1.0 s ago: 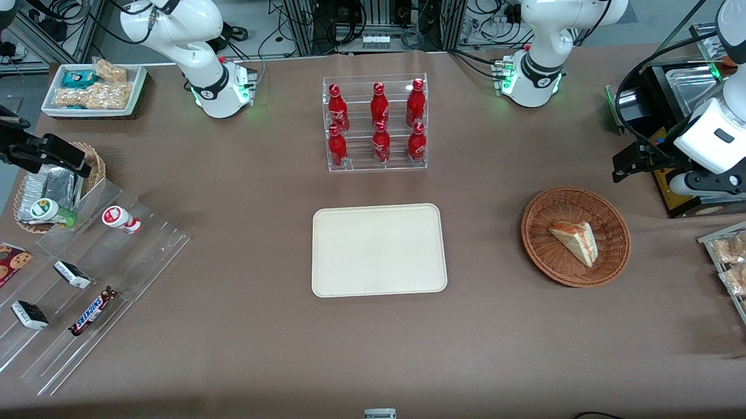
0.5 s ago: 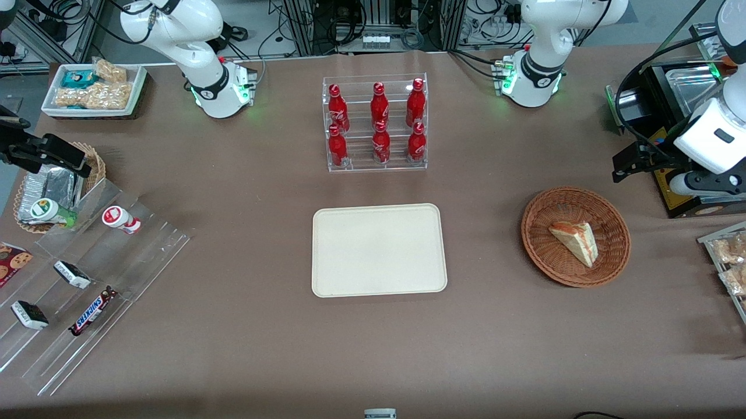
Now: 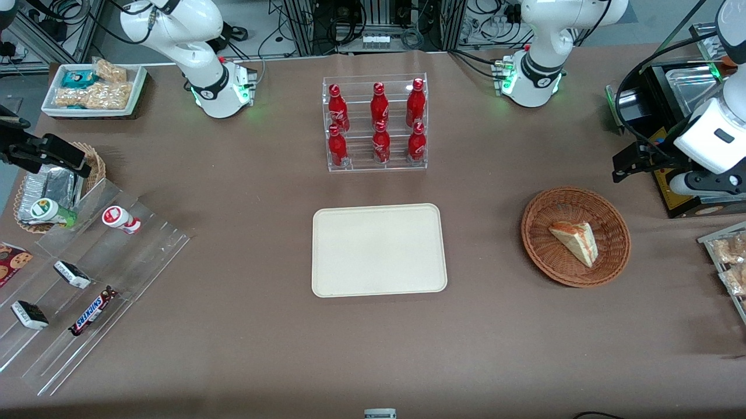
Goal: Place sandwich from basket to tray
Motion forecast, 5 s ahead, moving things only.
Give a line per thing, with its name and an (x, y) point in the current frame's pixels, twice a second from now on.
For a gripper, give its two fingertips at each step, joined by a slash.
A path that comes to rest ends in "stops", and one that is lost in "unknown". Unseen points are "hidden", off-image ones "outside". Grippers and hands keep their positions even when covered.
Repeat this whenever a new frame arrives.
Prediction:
triangular sandwich: (576, 242) (576, 242) (576, 242) (576, 242) (576, 242) (576, 242) (561, 245) (526, 251) (447, 261) (400, 255) (381, 248)
gripper: (616, 178)/(665, 180) (603, 184)/(649, 186) (578, 217)/(618, 216) (564, 230)/(596, 221) (569, 243)/(590, 220) (569, 241)/(583, 221) (575, 239)/(580, 233) (524, 239)/(528, 236) (444, 243)/(449, 242) (388, 237)/(393, 236) (380, 230)/(385, 230)

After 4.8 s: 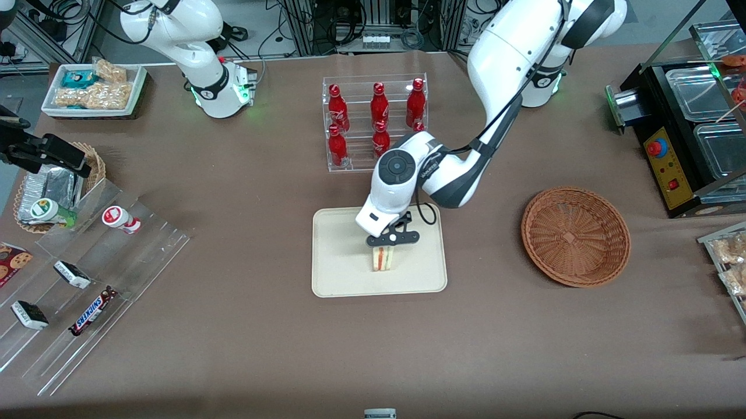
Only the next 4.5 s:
gripper: (381, 231)/(386, 230) (376, 233)/(387, 231) (366, 229)/(400, 222) (431, 234)/(466, 221) (508, 236)/(544, 225) (569, 217)/(608, 209) (613, 186)/(658, 184) (609, 178)/(656, 178) (606, 180)/(653, 181) (599, 178)/(646, 182)

